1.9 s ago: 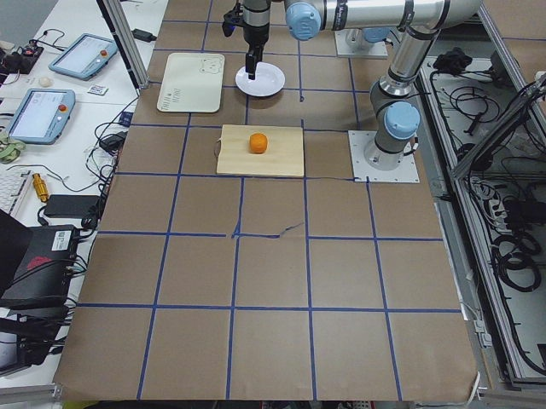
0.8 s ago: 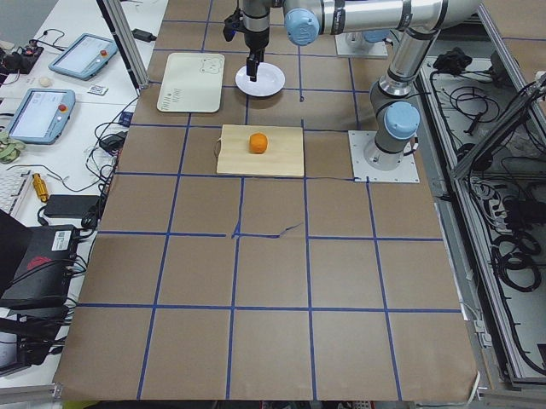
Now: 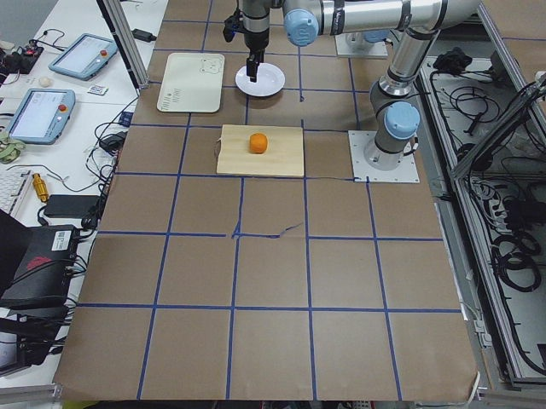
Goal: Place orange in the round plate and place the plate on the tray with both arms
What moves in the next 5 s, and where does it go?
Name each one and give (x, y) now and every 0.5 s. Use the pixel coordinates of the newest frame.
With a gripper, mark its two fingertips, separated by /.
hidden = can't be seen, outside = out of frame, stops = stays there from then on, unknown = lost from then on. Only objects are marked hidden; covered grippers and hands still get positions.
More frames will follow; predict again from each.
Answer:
robot's left gripper: (254, 83)/(261, 65) (254, 83)/(260, 65) (254, 84)/(260, 66) (253, 83)/(260, 65) (252, 88)/(257, 69) (256, 114)/(258, 94) (261, 140)/(260, 120) (261, 149)/(260, 130) (263, 152)/(261, 134) (264, 154)/(262, 136) (258, 153)/(256, 139)

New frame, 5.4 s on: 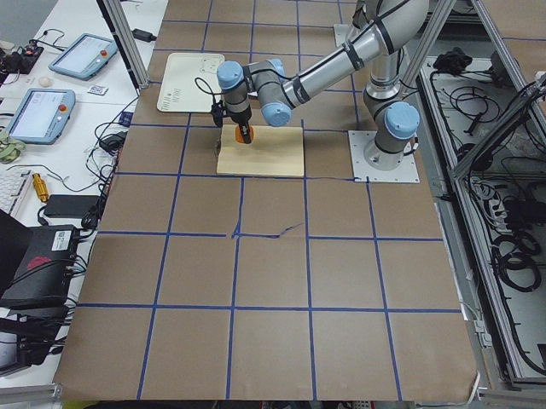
orange: (244, 134) (237, 102) (239, 86) (245, 80) (253, 74) (266, 75) (261, 74) stops
robot's left gripper: (251, 145)/(248, 131) (240, 116)/(236, 102) (248, 84)/(244, 71) (257, 76)/(254, 63) (258, 75)/(255, 59) (250, 73)/(247, 56) (241, 83)/(239, 65) (237, 90)/(233, 71) (237, 97)/(235, 78) (240, 98)/(238, 79) (241, 96)/(240, 77)
robot's right gripper: outside outside outside outside outside (246, 10)/(248, 2) (251, 39)/(254, 33) (254, 58)/(256, 52) (255, 62)/(257, 56) (255, 64)/(257, 57) (259, 70)/(261, 64)

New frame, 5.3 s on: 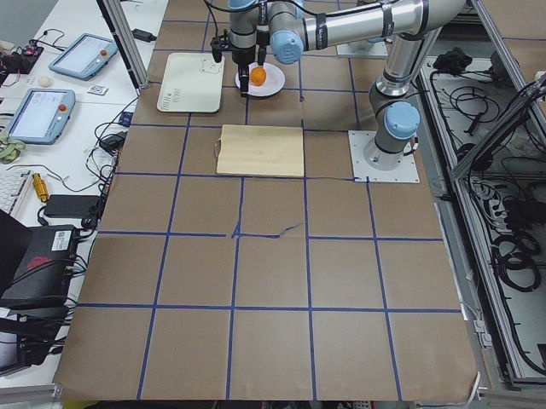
orange: (258, 76) (257, 78) (257, 79) (253, 80) (250, 80) (242, 75) (231, 66) (216, 70) (201, 77) (186, 83) (186, 82)
white round plate: (260, 79) (260, 79) (260, 79) (258, 78) (256, 76) (248, 71) (235, 62) (221, 67) (206, 73) (191, 78) (190, 80)
robot's right gripper: (260, 73)/(262, 66) (261, 74)/(263, 69) (260, 77)/(263, 73) (261, 77)/(262, 75) (259, 73)/(260, 72) (253, 64)/(254, 64) (237, 53)/(238, 53) (205, 55)/(205, 55) (192, 65)/(193, 65) (194, 67)/(195, 67) (191, 48)/(198, 44)

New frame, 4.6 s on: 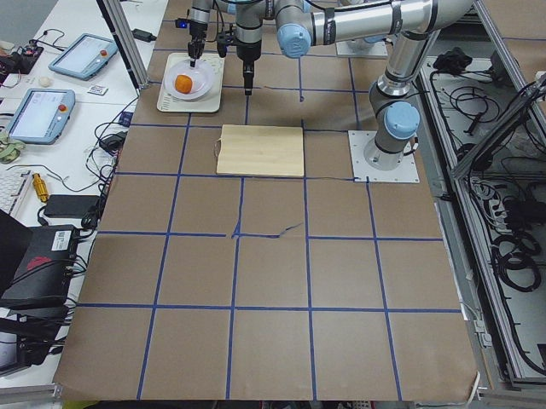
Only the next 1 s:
robot's right gripper: (193, 67)/(195, 66) (192, 43)/(199, 39) (217, 3)/outside

